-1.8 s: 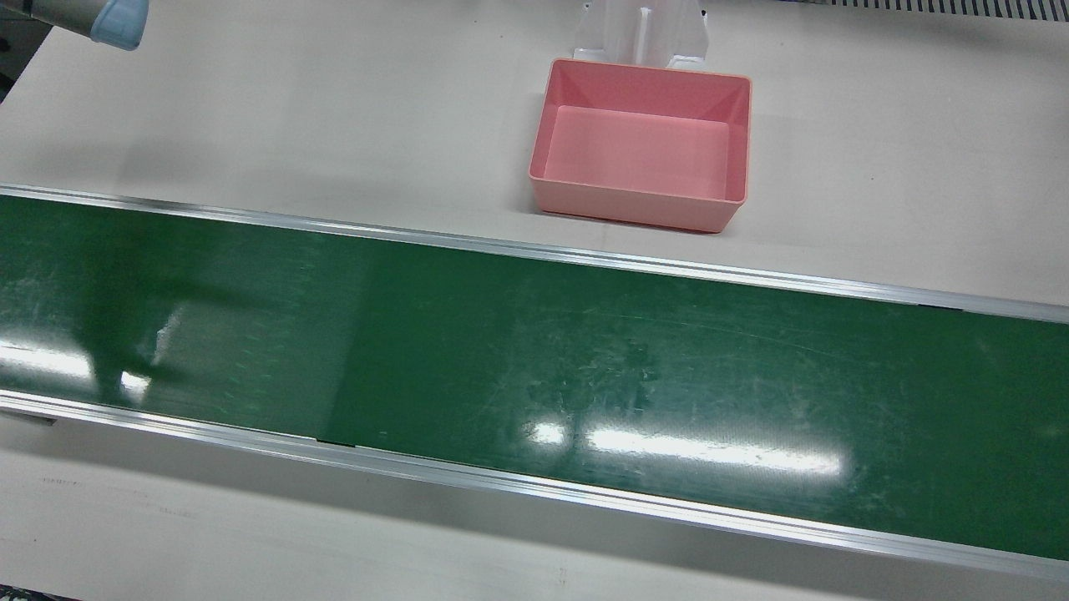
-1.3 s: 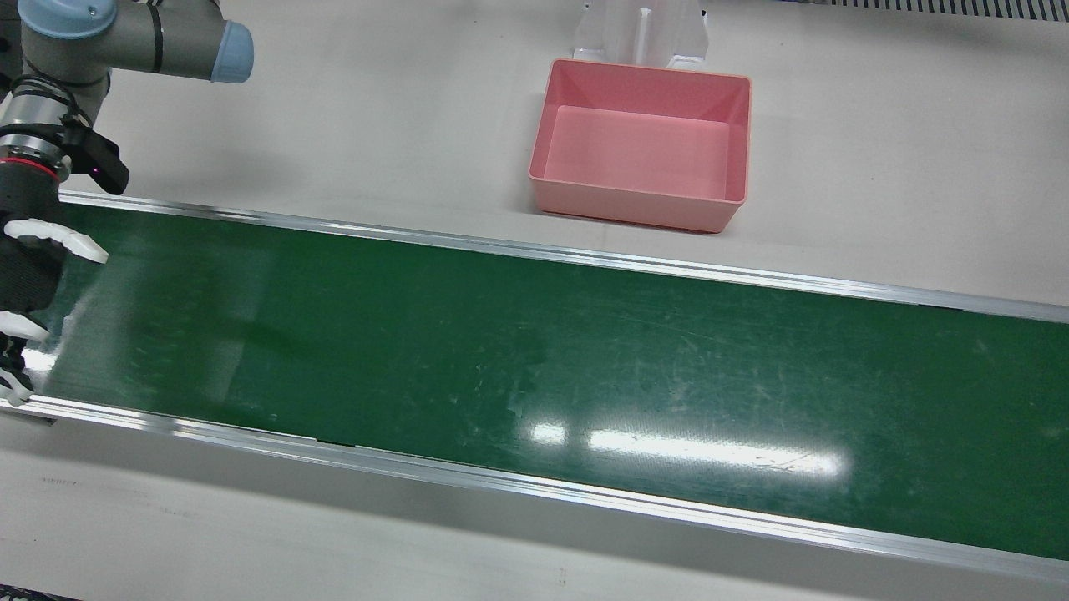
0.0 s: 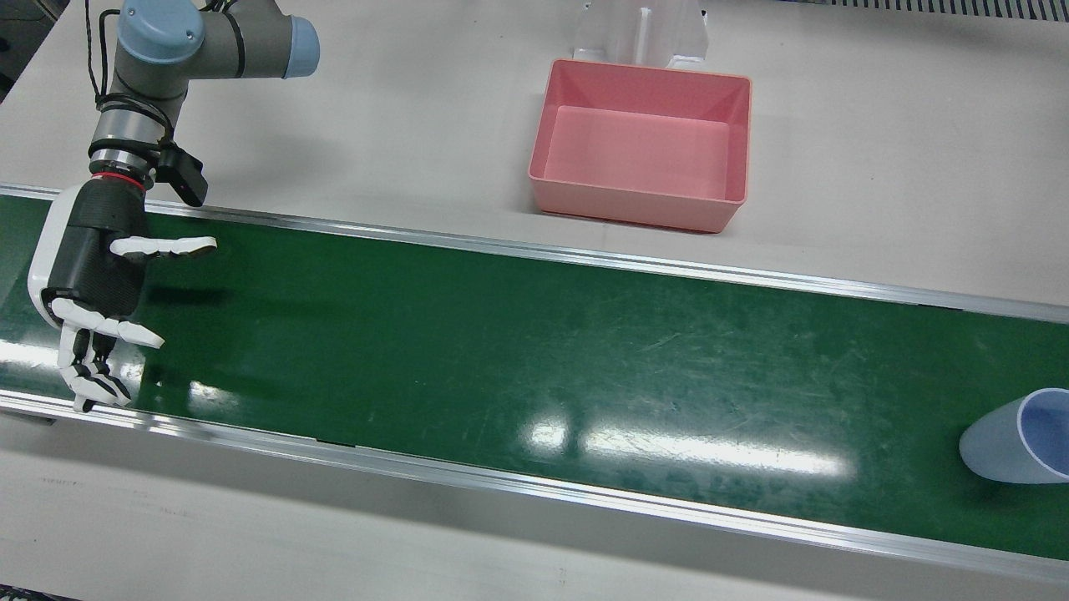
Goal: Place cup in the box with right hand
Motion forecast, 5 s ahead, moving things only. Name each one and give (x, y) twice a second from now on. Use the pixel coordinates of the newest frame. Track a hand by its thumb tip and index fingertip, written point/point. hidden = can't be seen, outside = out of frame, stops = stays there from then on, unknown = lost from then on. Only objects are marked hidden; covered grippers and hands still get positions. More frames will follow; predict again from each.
blue plastic cup: (1031, 436) (894, 415) (756, 395) (617, 375) (483, 356) (367, 339) (267, 322) (175, 303) (173, 257) (323, 155) (450, 83)
five-fingered robot hand: (214, 244)/(160, 342) (215, 259)/(163, 353) (222, 269)/(171, 364) (239, 269)/(187, 373) (245, 266)/(187, 380) (249, 266)/(188, 381) (254, 270)/(195, 378) (248, 276)/(193, 367) (230, 256)/(198, 306) (349, 137)/(363, 197) (456, 53)/(499, 120)

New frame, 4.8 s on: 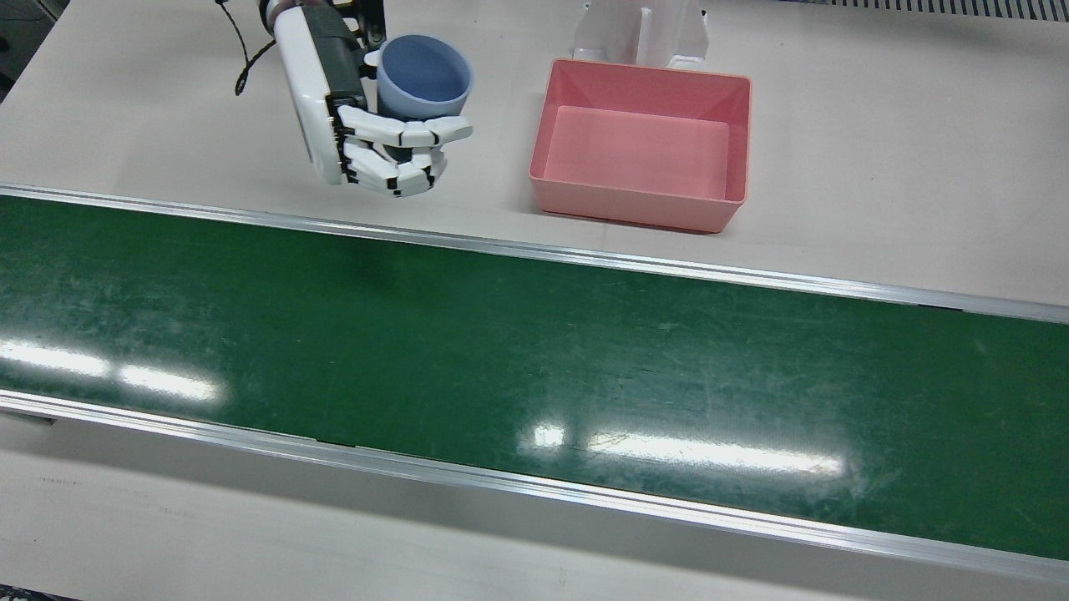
blue plastic cup: (421, 90) (502, 70) (584, 49) (637, 63) (651, 127) (667, 176) (681, 187) stops
five-fingered robot hand: (426, 60)/(469, 127) (510, 39)/(553, 108) (594, 18)/(636, 89) (640, 4)/(681, 80) (633, 3)/(673, 84) (587, 17)/(613, 103) (441, 75)/(425, 167) (242, 176)/(178, 290) (134, 238)/(48, 359) (137, 248)/(56, 360) (151, 248)/(68, 357)

